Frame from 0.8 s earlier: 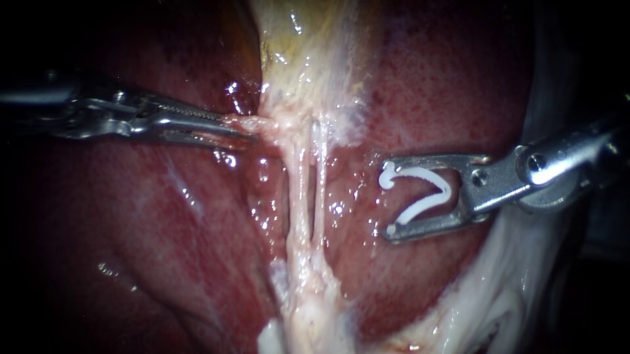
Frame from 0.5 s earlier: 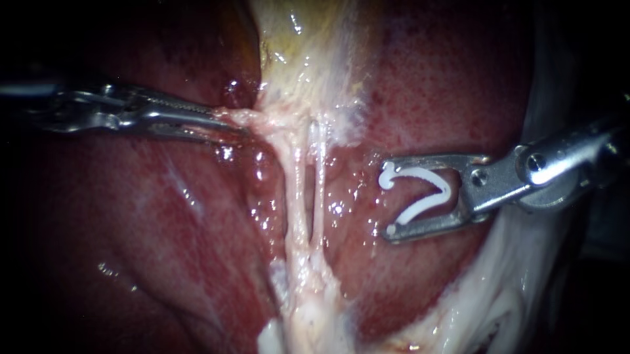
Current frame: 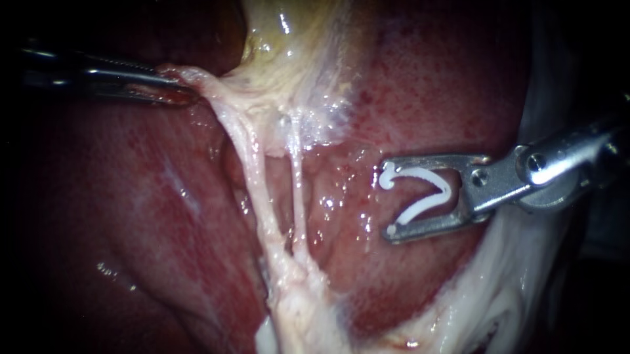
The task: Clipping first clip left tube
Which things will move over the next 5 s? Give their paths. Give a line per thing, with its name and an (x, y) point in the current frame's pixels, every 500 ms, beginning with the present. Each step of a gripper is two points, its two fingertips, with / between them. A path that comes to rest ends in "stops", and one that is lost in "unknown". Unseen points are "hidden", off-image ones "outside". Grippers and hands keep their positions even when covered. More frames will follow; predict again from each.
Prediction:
white surgical clip: (415, 194) (384, 212) (346, 231) (321, 242) (314, 246) (300, 253) (277, 255) (262, 264) (261, 271) (261, 276) (258, 278)
left gripper: (196, 90)/(191, 102) (201, 89)/(196, 101) (204, 87)/(200, 99) (205, 87)/(201, 98) (205, 87)/(201, 98) (207, 86)/(203, 98) (212, 85)/(208, 98) stops
right gripper: (384, 163)/(385, 235) (352, 182)/(353, 253) (316, 202)/(315, 271) (295, 215)/(289, 279) (289, 222)/(283, 283) (273, 232)/(271, 292) (247, 235)/(249, 292) (231, 244)/(228, 301) (229, 251)/(225, 308) (230, 255)/(226, 314) (226, 260)/(222, 316)

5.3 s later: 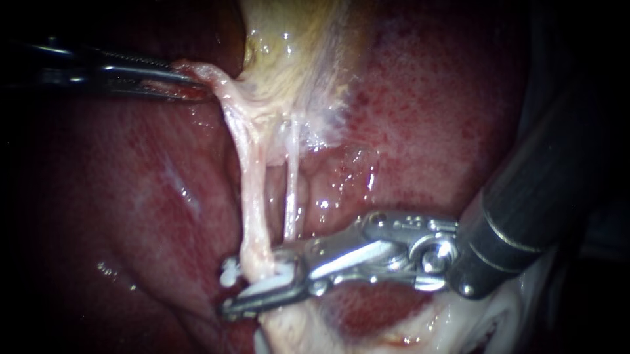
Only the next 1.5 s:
right gripper: (224, 264)/(219, 313) (217, 277)/(215, 302) (213, 281)/(213, 295) (213, 281)/(213, 295)

